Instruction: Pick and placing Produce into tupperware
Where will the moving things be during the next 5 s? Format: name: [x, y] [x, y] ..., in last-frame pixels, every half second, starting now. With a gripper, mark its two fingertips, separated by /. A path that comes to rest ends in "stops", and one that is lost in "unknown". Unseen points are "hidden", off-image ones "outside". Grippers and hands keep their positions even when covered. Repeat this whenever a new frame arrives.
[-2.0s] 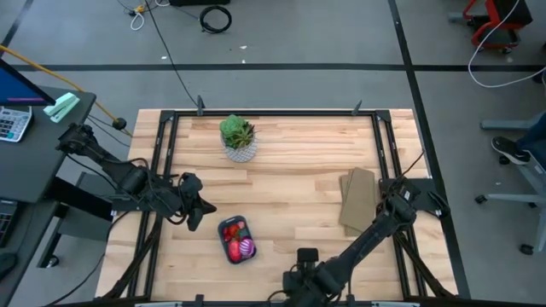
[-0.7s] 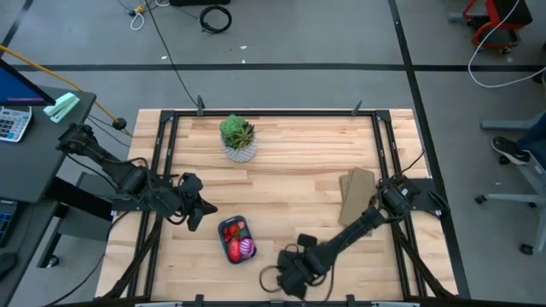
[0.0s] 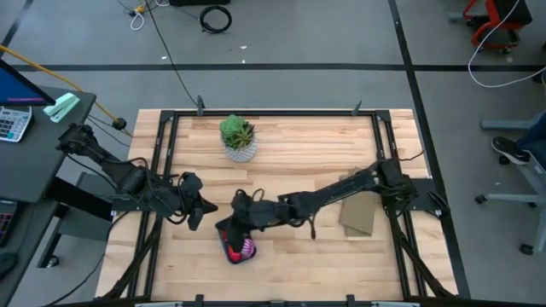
robot's left gripper: [217, 208]/[218, 209] [216, 204]/[216, 204] [216, 204]/[216, 205] [216, 204]/[216, 205] [198, 191]/[198, 192] [177, 167]/[176, 170] [135, 130]/[133, 133] [161, 157]/[160, 159] [172, 162]/[171, 164] [188, 177]/[187, 179] [198, 186]/[197, 189]
robot's right gripper: [216, 227]/[216, 227] [224, 223]/[224, 223] [223, 222]/[227, 216] [230, 219]/[235, 213] [267, 211]/[270, 206] [340, 161]/[337, 156] [386, 176]/[378, 167] [352, 181]/[346, 174] [358, 175]/[353, 169] [352, 178]/[347, 172] [351, 179]/[346, 172]

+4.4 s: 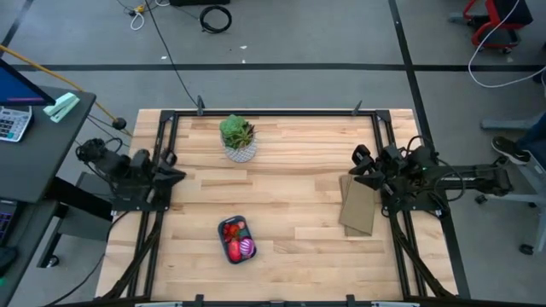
robot's left gripper: [184, 173]/[183, 175] [197, 186]/[196, 187] [201, 190]/[200, 191] stops
robot's right gripper: [353, 178]/[348, 172] [351, 179]/[347, 172] [347, 179]/[343, 172] [345, 180]/[341, 174] [345, 180]/[341, 174] [344, 183]/[341, 176] [349, 185]/[346, 178] [347, 188]/[344, 182] [348, 190]/[345, 184] stops

